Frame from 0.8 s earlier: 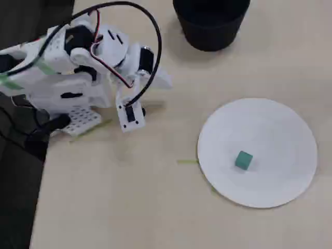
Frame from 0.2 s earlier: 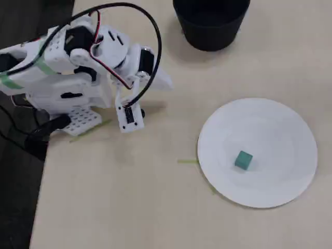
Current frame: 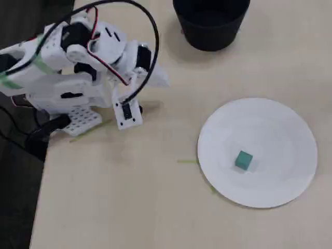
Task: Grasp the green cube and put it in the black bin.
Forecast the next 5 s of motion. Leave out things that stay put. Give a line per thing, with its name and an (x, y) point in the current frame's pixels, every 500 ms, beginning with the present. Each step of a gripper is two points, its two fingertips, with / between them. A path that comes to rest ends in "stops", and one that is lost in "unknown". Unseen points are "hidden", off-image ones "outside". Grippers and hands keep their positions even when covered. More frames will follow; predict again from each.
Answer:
green cube: (244, 160) (244, 160) (244, 160) (244, 160) (244, 160) (243, 160) (242, 160) (240, 160) (267, 112) (294, 63) hidden
white robot gripper: (169, 86)/(168, 82) (186, 35)/(189, 32) (225, 67)/(231, 66) (236, 112)/(252, 117) (233, 131)/(254, 139) (232, 139)/(253, 148) (232, 148)/(251, 156) (232, 156)/(249, 164) (259, 111)/(277, 115) (285, 64)/(305, 64) outside

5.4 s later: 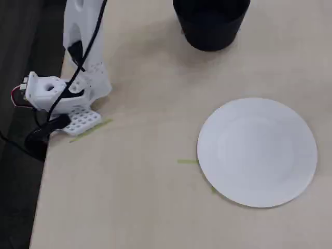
white robot gripper: outside outside outside (186, 47)/(185, 43) (173, 82)/(172, 78) (171, 88)/(170, 84) stops

